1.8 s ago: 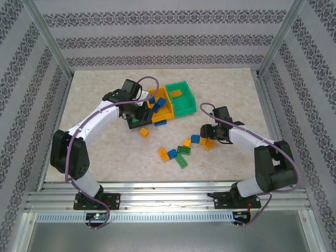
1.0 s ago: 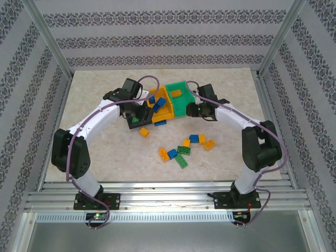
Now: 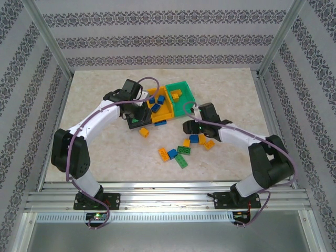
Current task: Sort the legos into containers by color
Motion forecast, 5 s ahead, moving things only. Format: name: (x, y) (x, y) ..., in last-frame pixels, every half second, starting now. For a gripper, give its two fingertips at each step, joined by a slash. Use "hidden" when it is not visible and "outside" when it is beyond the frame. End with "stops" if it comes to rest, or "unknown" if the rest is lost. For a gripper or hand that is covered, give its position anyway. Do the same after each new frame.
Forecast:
small orange brick: (144, 132) (144, 132) (144, 132) hidden hidden hidden hidden (183, 104) (177, 104) stops
robot's left gripper: (137, 113)/(147, 116) (139, 126)/(149, 130) (140, 130)/(149, 134) (141, 132)/(149, 136) (143, 133)/(149, 136) (150, 119)/(157, 121) (173, 93)/(180, 94) (174, 92)/(184, 95) (160, 116)/(170, 120) (153, 134)/(163, 136) (153, 133)/(163, 136)
robot's right gripper: (185, 126)/(194, 125) (185, 127)/(194, 125) (184, 126)/(193, 124) (183, 126)/(192, 124) (183, 126)/(192, 125) (185, 125)/(194, 123) (193, 122)/(202, 122) (193, 122)/(202, 122) (192, 123)/(201, 123) (189, 126)/(198, 126) (191, 135)/(200, 135)

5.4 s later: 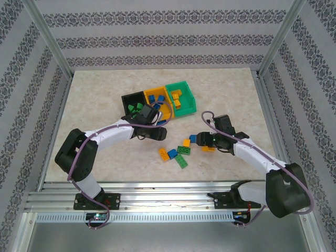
rounded orange brick: hidden hidden (202, 144) (201, 143) hidden (182, 106) (182, 106) (182, 106) (182, 106) hidden hidden
rectangular orange brick: (208, 148) (209, 148) hidden (215, 145) (215, 145) (215, 145) (215, 145) hidden hidden hidden (183, 99)
robot's left gripper: (153, 132)/(163, 135) (146, 130)/(157, 133) (139, 127)/(149, 131) (131, 125)/(141, 127) (133, 126)/(142, 126) (133, 126)/(143, 127) (133, 126)/(143, 126) (134, 126)/(144, 126) (134, 126)/(144, 126) (132, 125)/(142, 125) (132, 125)/(141, 125)
robot's right gripper: (198, 139)/(208, 140) (200, 145)/(209, 146) (197, 144)/(206, 144) (198, 143)/(202, 143) (183, 109)/(187, 109) (180, 104)/(188, 103) (203, 135)/(212, 135) (211, 144)/(221, 146) (201, 142)/(205, 142) (180, 97)/(189, 96) (177, 125)/(186, 123)

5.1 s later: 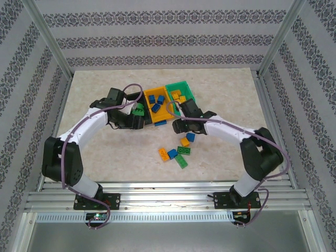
robot's left gripper: (132, 126)/(142, 126) (134, 128)/(143, 128) (134, 128)/(143, 129) (152, 148)/(160, 154) (155, 149)/(163, 158) (160, 148)/(167, 160) (159, 150)/(166, 162) (160, 150)/(164, 159) (158, 138)/(164, 147) (171, 109)/(179, 117) (177, 85)/(187, 92)
robot's right gripper: (177, 126)/(186, 123) (182, 127)/(191, 123) (185, 124)/(195, 121) (185, 124)/(194, 121) (185, 125)/(194, 122) (185, 125)/(194, 122) (185, 125)/(195, 122) (186, 124)/(196, 122) (193, 122)/(203, 122) (196, 120)/(205, 121) (199, 119)/(208, 120)

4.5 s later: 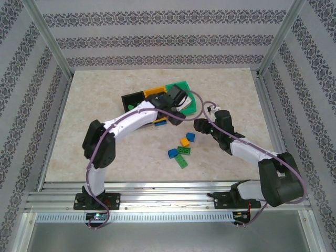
robot's left gripper: (171, 110)/(178, 118) (177, 85)/(187, 92) (174, 95)/(186, 102) (174, 119)/(185, 127) (175, 132)/(185, 139) (180, 136)/(188, 144) (180, 136)/(187, 144) (182, 135)/(187, 141) (181, 134)/(186, 139) (183, 112)/(187, 117) (188, 84)/(193, 88)

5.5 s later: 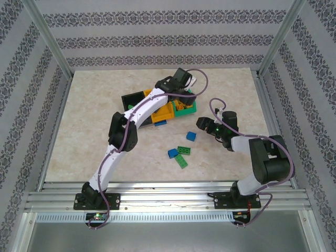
long blue brick: (161, 123) (161, 122) (161, 122) (161, 122) (161, 122) (161, 122) hidden (153, 124) hidden hidden hidden
robot's left gripper: (178, 90)/(190, 98) (152, 108)/(164, 113) (146, 102)/(157, 103) (147, 88)/(159, 89) (136, 103)/(149, 104) (120, 116)/(133, 116) (116, 124)/(130, 126) stops
robot's right gripper: (198, 120)/(205, 124) (197, 121)/(204, 124) (197, 121)/(204, 124) (186, 121)/(194, 123) (166, 125)/(175, 124) (160, 118)/(169, 118) (152, 122)/(161, 121) (154, 127)/(159, 125) (157, 131)/(159, 129) (160, 102)/(165, 101) (163, 111)/(170, 110)

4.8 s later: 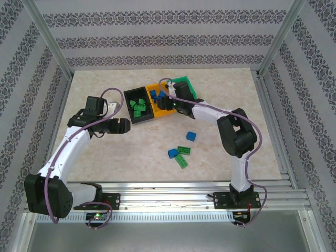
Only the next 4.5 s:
square blue brick: (191, 137) hidden hidden hidden hidden hidden (165, 103) stops
robot's right gripper: (158, 102)/(165, 101) (173, 117)/(180, 116) (187, 130)/(195, 129) (185, 139)/(193, 137) (183, 136)/(187, 135) (167, 105)/(171, 104) (167, 106)/(174, 104) (172, 133)/(179, 130) (171, 153)/(177, 148) (168, 154)/(174, 149)

